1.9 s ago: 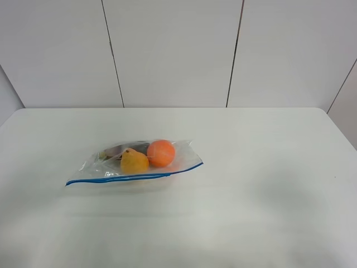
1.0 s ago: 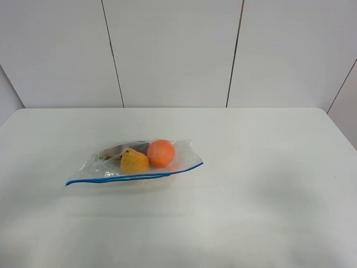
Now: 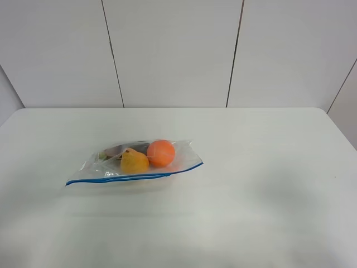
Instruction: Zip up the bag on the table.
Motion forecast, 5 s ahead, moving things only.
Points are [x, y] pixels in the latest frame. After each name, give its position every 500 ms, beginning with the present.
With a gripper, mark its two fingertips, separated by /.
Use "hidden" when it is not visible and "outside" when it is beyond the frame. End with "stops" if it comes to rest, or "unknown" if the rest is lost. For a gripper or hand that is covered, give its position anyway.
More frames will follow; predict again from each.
left gripper: outside outside outside outside outside outside outside outside [59, 123]/[61, 113] [106, 163]/[123, 143] [142, 184]/[157, 165]
right gripper: outside outside [237, 140]/[256, 153] [213, 149]/[232, 161] [185, 159]/[202, 170] [189, 166]/[192, 169] [189, 166]/[191, 169] [188, 167]/[190, 169] stops

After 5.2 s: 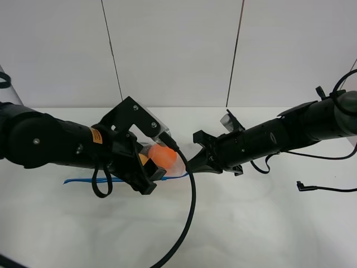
left gripper: [153, 189]/[165, 172] [175, 209]/[184, 189] [170, 221]/[179, 199] [170, 199]/[174, 191] [166, 189]/[169, 186] [130, 171]/[132, 169] [102, 166]/[103, 164] [88, 166]/[89, 164] [86, 170]/[85, 163] [80, 168]/[79, 156] [60, 152]/[65, 143]

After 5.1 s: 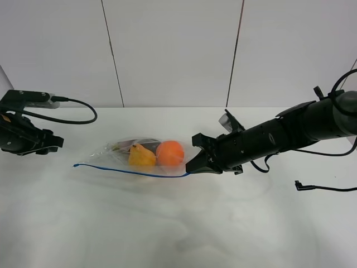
left gripper: [57, 150]/[63, 141] [31, 127]/[34, 118] [16, 113]/[17, 104] outside outside outside outside outside outside outside outside

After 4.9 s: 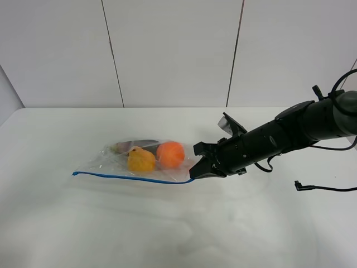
right gripper: [190, 174]/[192, 178] [190, 174]/[192, 178] [190, 174]/[192, 178] [189, 175]/[195, 179] [188, 172]/[202, 176] [206, 147]/[221, 153] [237, 107]/[244, 117] [298, 76]/[303, 90] outside outside outside

